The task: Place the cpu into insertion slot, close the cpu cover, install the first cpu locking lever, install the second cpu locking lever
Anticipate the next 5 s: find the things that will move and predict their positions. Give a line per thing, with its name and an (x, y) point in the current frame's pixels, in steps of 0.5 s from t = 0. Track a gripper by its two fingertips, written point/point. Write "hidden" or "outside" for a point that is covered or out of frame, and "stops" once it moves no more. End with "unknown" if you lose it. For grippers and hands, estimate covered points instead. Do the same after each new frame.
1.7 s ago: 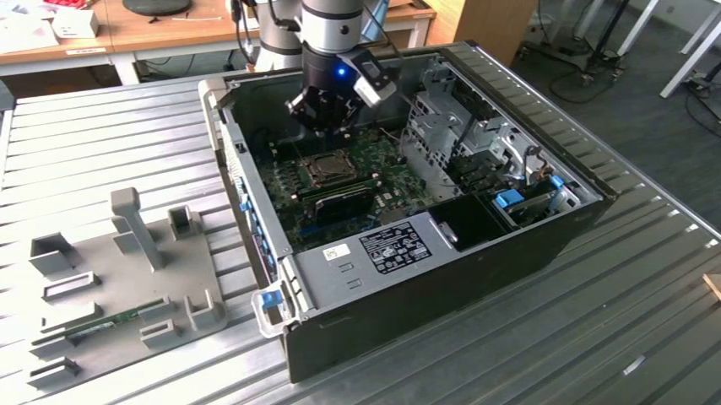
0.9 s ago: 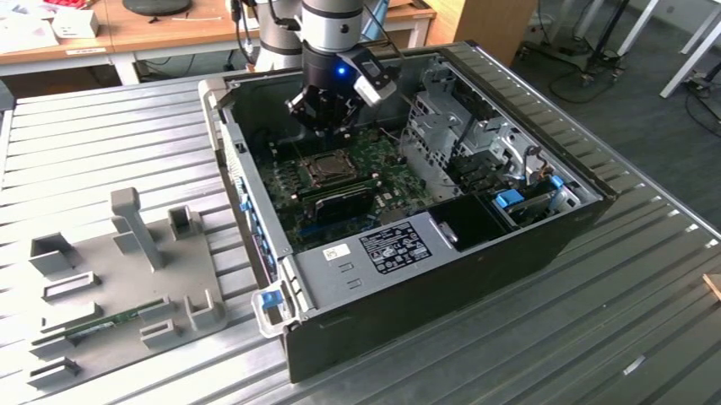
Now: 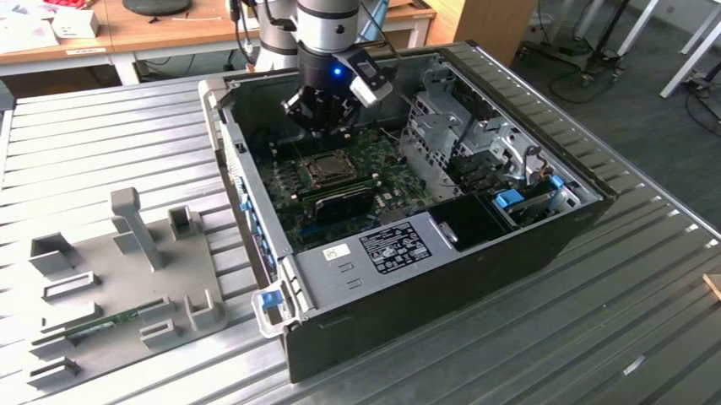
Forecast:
gripper: (325, 144)/(325, 144) (321, 145)/(321, 145) (320, 146)/(320, 146) (320, 146)/(320, 146) (320, 146)/(319, 146) (317, 146)/(316, 147) (313, 148)/(313, 148) stops

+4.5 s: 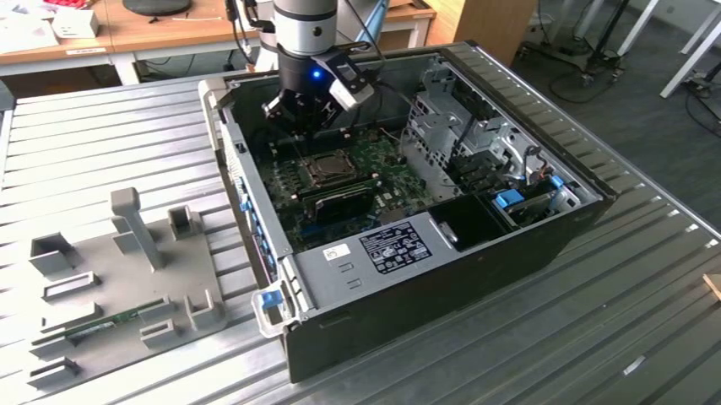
gripper: (309, 148)/(309, 148) (308, 148)/(307, 148) (303, 150)/(303, 150) (300, 150)/(300, 150) (298, 149)/(298, 149) (297, 148)/(296, 148) (295, 146)/(295, 146) (291, 146)/(291, 146) (289, 144)/(288, 144) stops

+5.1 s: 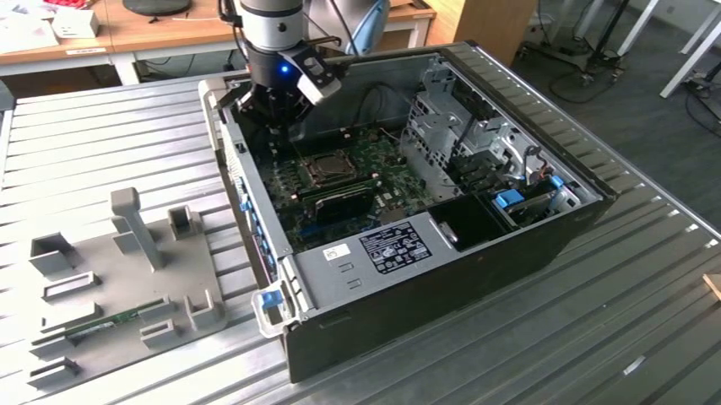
metal cpu locking lever: (299, 151) (299, 151) (299, 151) (299, 151) (299, 149) (302, 147) (308, 145) (318, 145) stops
gripper: (285, 141)/(285, 141) (285, 140)/(284, 140) (284, 139)/(284, 139) (286, 138)/(286, 138) (292, 136)/(292, 136) (298, 135)/(297, 135) (300, 134)/(300, 134) (300, 134)/(300, 134) (304, 134)/(304, 134) (309, 133)/(309, 133) (311, 132)/(311, 132)

